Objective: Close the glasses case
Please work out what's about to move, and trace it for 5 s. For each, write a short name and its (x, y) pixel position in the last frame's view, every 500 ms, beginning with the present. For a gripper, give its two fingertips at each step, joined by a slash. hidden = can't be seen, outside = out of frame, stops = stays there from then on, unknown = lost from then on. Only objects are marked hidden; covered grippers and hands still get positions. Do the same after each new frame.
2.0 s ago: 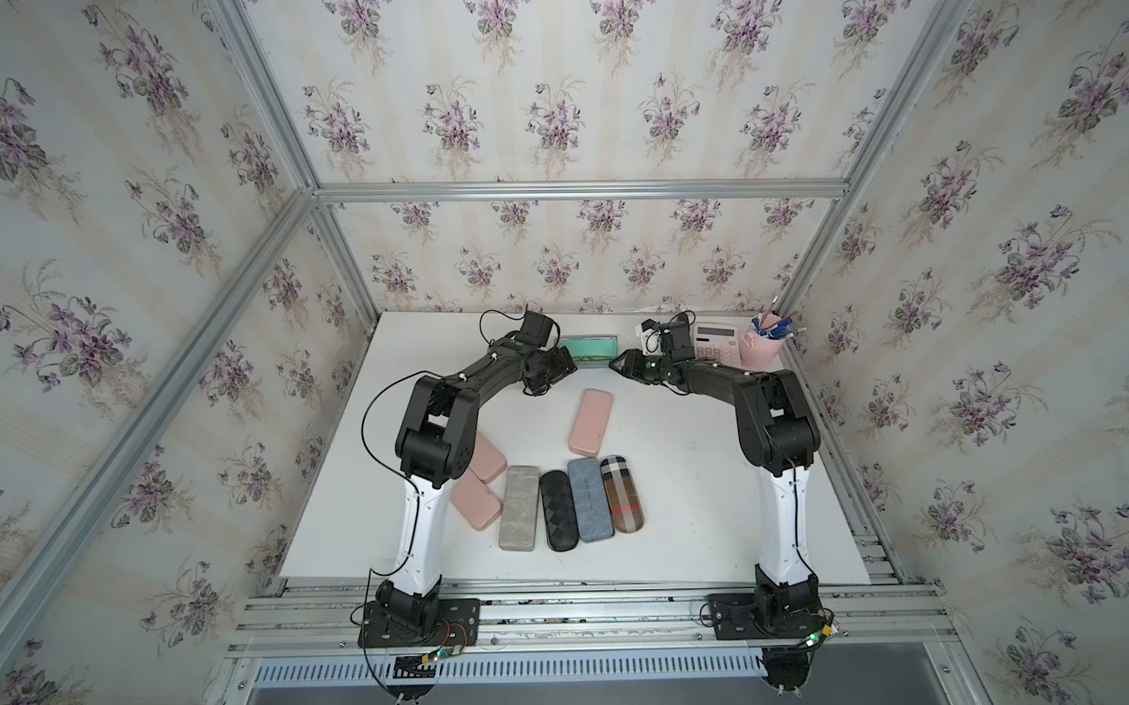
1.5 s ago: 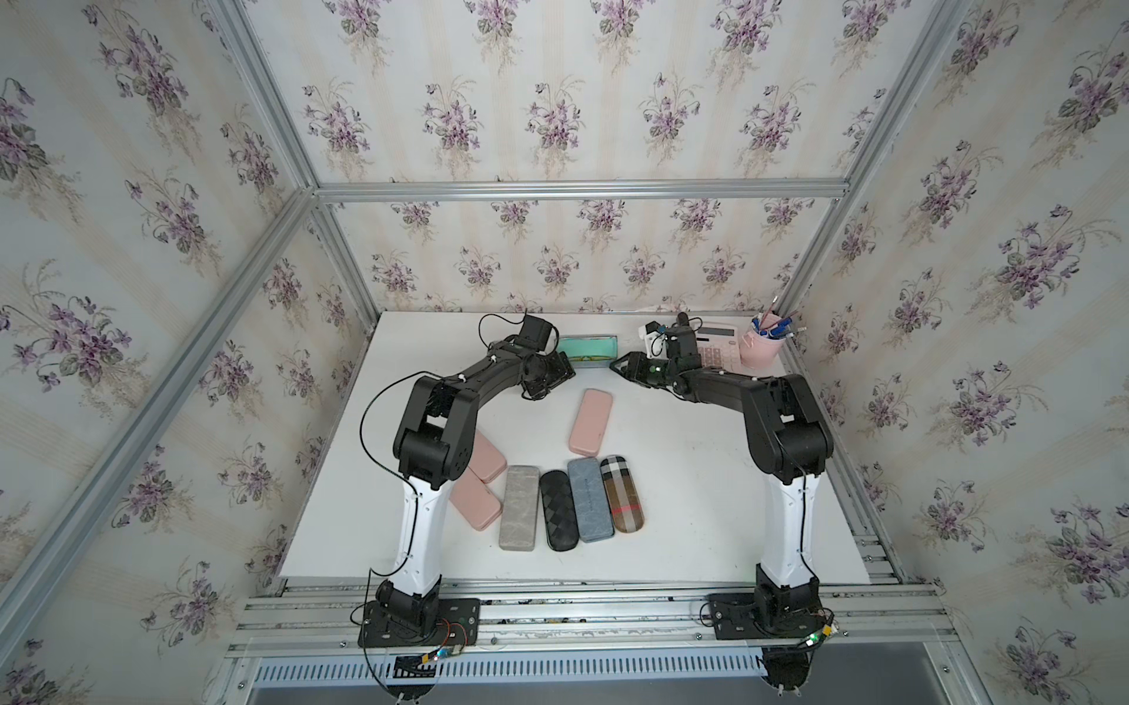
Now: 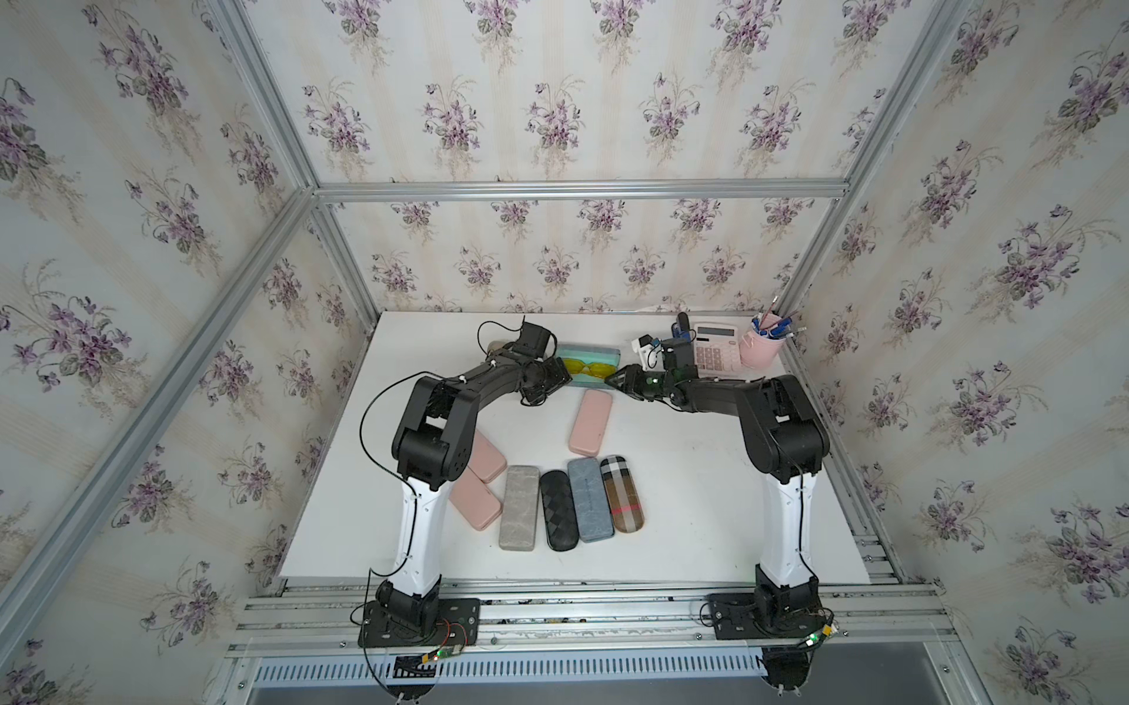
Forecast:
robot's right gripper: (606, 379)/(613, 382) (609, 347)/(620, 348) (601, 340)/(613, 337) (596, 347)/(607, 343) (595, 357)/(605, 352) (596, 359)/(605, 355) (596, 360)/(604, 357) (599, 350)/(604, 349) (598, 354)/(603, 353) (598, 357)/(601, 356) (593, 360)/(596, 359)

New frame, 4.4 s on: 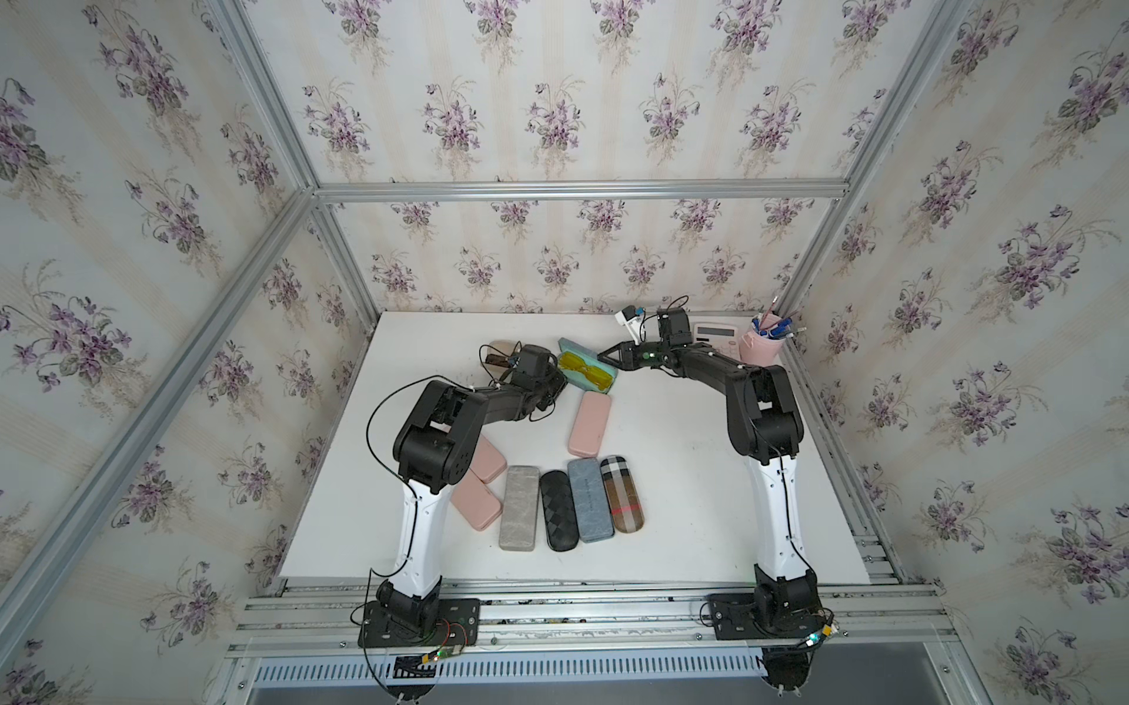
robot's left gripper: (559, 385)/(565, 377) (559, 385)/(565, 377) (559, 385)/(565, 378) (560, 385)/(565, 378) (560, 386)/(565, 379) (572, 390)/(586, 372) (553, 378)/(579, 353) (495, 380)/(521, 353) (500, 383)/(522, 360) (503, 386)/(517, 371) (507, 392)/(516, 383)
robot's right gripper: (598, 357)/(602, 356) (593, 359)/(596, 358) (592, 361)/(594, 360) (588, 364)/(590, 362) (590, 372)/(592, 371) (592, 374)/(595, 373) (599, 372)/(606, 370) (580, 358)/(589, 354) (582, 371)/(592, 367) (585, 379)/(595, 375) (586, 381)/(596, 378)

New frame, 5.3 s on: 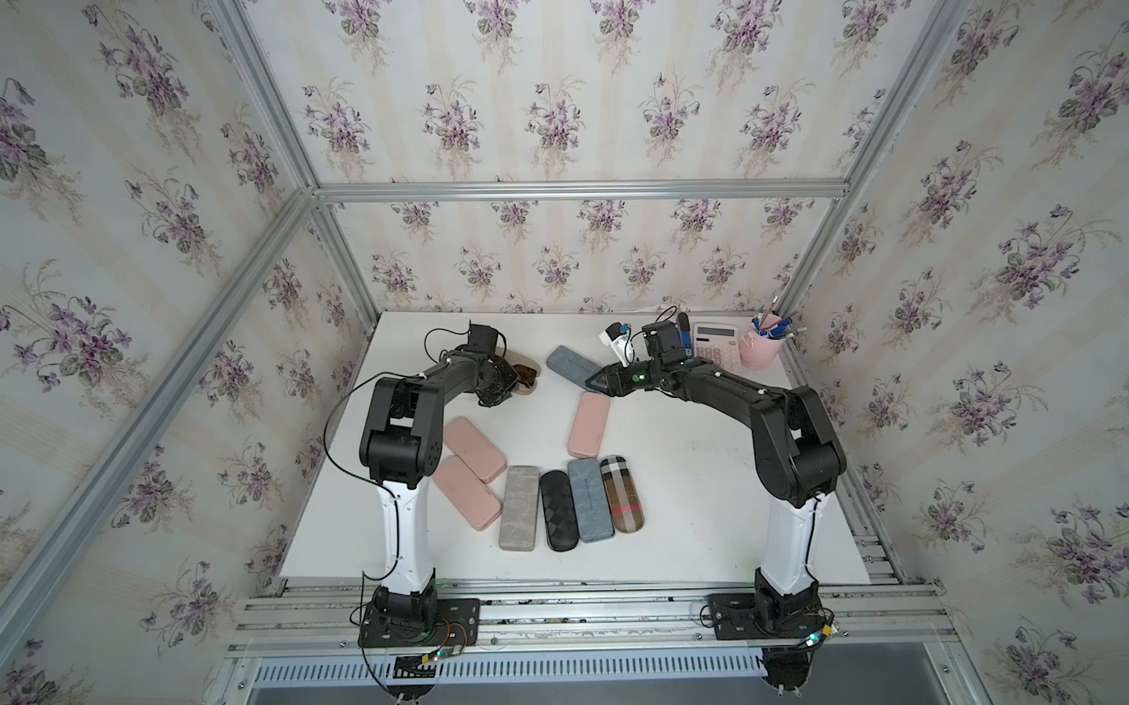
tan glasses case: (513, 368) (529, 373) (553, 389) (562, 399) stops
robot's left gripper: (512, 393)/(518, 387) (521, 396)/(523, 394) (543, 411)/(545, 409) (554, 429)/(560, 424) (551, 434)/(567, 422) (529, 434)/(549, 418) (538, 421)/(544, 416) (542, 419)/(547, 414) stops
robot's right gripper: (586, 383)/(595, 379) (585, 387)/(595, 383) (586, 393)/(595, 389) (575, 386)/(585, 383) (569, 397)/(579, 395) (569, 399)/(579, 397) (569, 398)/(580, 396) (570, 399)/(579, 397) (570, 402)/(578, 400) (568, 401)/(575, 400) (559, 405)/(566, 403)

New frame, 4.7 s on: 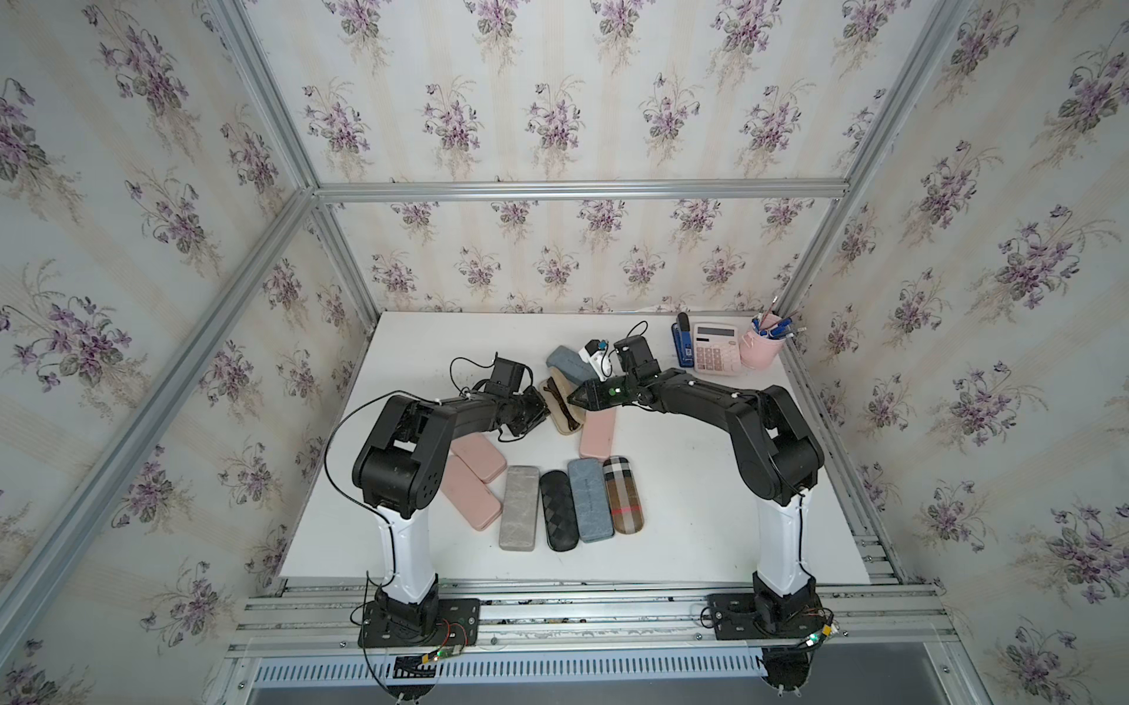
robot's left gripper: (546, 416)/(550, 412) (545, 416)/(548, 412) (544, 416)/(548, 413) (544, 417)/(548, 413) (544, 417)/(548, 414) (544, 417)/(548, 414) (547, 417)/(550, 414) (544, 417)/(548, 413) (542, 420)/(550, 412) (518, 398)/(536, 380) (444, 438)/(465, 415)
robot's right gripper: (567, 400)/(574, 399) (558, 405)/(565, 403) (555, 404)/(567, 401) (556, 404)/(566, 402) (554, 403)/(564, 401) (552, 405)/(561, 402) (551, 410)/(560, 407) (548, 411)/(558, 407) (549, 413)/(560, 407) (555, 421)/(566, 416) (566, 420)/(580, 414)

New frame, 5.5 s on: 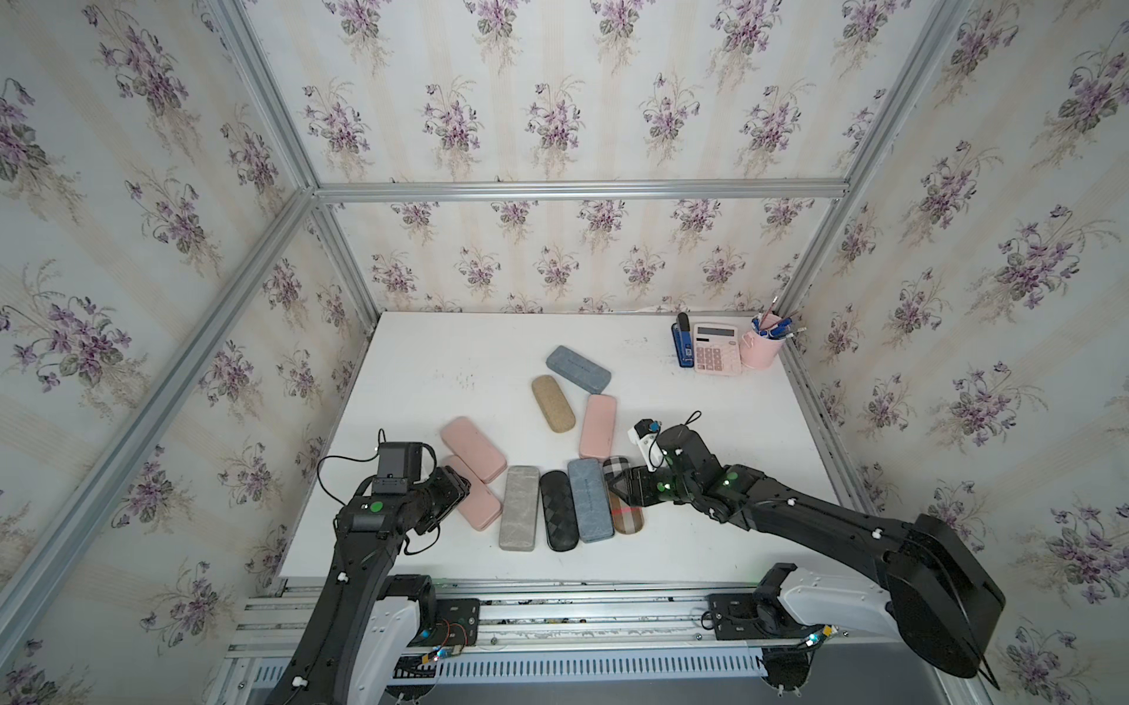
pink glasses case: (598, 427) (598, 427) (598, 427) (598, 424) (597, 417) (596, 409) (598, 401) stops
pink glasses case: (466, 492) (466, 492) (474, 493) (484, 495) (499, 502) (513, 509) (544, 509) (583, 514) (623, 517) (642, 512) (651, 501)
grey glasses case: (519, 508) (519, 508) (524, 508) (530, 507) (539, 506) (549, 504) (578, 498) (606, 489) (629, 480) (641, 472) (647, 464)
black glasses case: (559, 511) (559, 511) (560, 510) (563, 508) (571, 501) (579, 495) (604, 484) (627, 470) (642, 457) (650, 448) (655, 439)
blue glasses case: (591, 499) (591, 499) (592, 499) (594, 496) (599, 487) (603, 478) (624, 463) (639, 445) (647, 431) (652, 421) (656, 412)
plaid glasses case: (623, 493) (623, 493) (624, 493) (625, 490) (627, 476) (630, 462) (645, 443) (651, 422) (652, 406) (654, 397) (657, 390)
robot's left gripper: (450, 503)/(469, 483) (458, 509)/(483, 490) (439, 504)/(449, 492) (464, 509)/(473, 500) (485, 520)/(496, 510) (500, 523)/(513, 513) (532, 524)/(546, 516) (577, 529)/(591, 523) (621, 540)/(636, 534) (655, 530)/(670, 525) (667, 515)/(681, 508)
robot's right gripper: (610, 484)/(630, 480) (621, 499)/(646, 500) (615, 497)/(639, 497) (613, 496)/(637, 496) (612, 484)/(637, 483) (613, 459)/(637, 455) (624, 438)/(648, 432) (624, 407)/(650, 404) (637, 404)/(665, 404) (665, 429)/(697, 433) (672, 434)/(705, 439)

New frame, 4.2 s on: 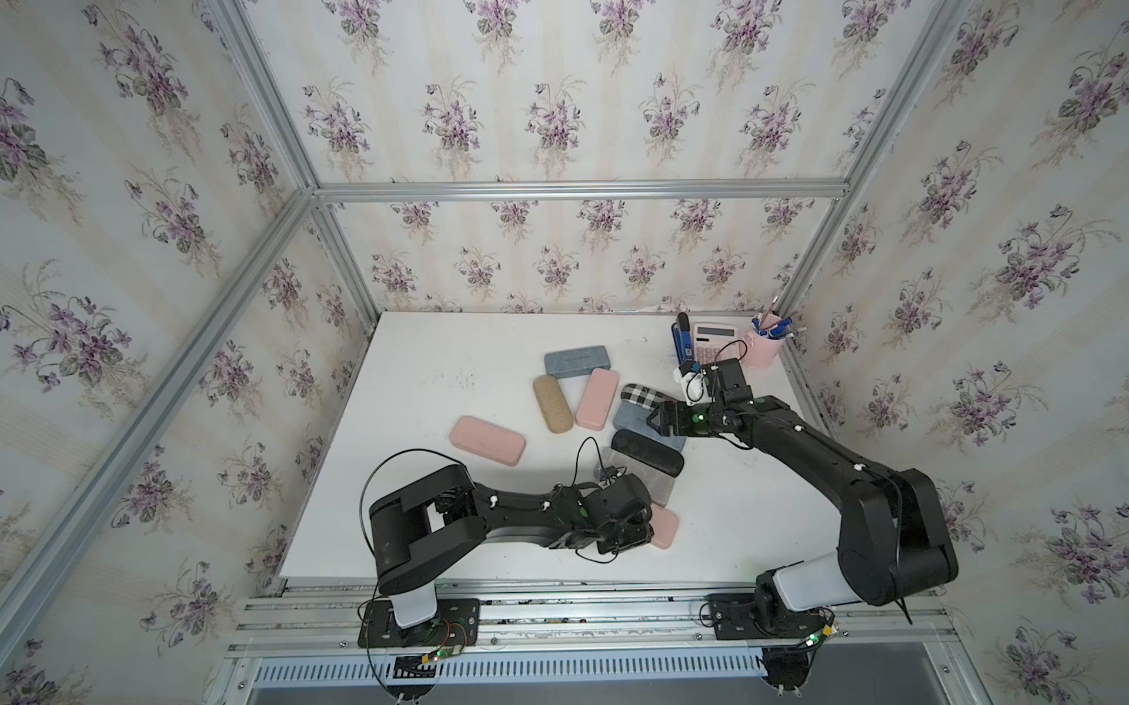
tan glasses case: (554, 404) (554, 404) (554, 404) (554, 404) (554, 404) (552, 404) (550, 405) (548, 409) (545, 413) (543, 416) (547, 432)
pink glasses case: (637, 518) (646, 507) (655, 496) stops
grey glasses case: (637, 478) (643, 469) (649, 460) stops
black glasses case: (647, 453) (652, 444) (657, 435) stops
blue glasses case: (649, 427) (653, 418) (657, 409) stops
robot's left gripper: (637, 537)/(652, 533) (665, 524)/(680, 519) (657, 503)/(677, 492) (544, 443)/(582, 419) (438, 456)/(465, 421) (445, 438)/(467, 412) (477, 453)/(500, 431) (497, 471)/(520, 450) (432, 447)/(454, 419) (457, 439)/(471, 422) (483, 464)/(497, 449)
robot's right gripper: (648, 420)/(679, 421) (670, 427)/(703, 432) (672, 432)/(704, 437) (636, 421)/(665, 424) (545, 394)/(574, 390) (541, 406)/(567, 399) (538, 416)/(560, 406) (542, 427)/(561, 415) (540, 427)/(559, 415) (536, 427)/(554, 415) (544, 444)/(559, 430)

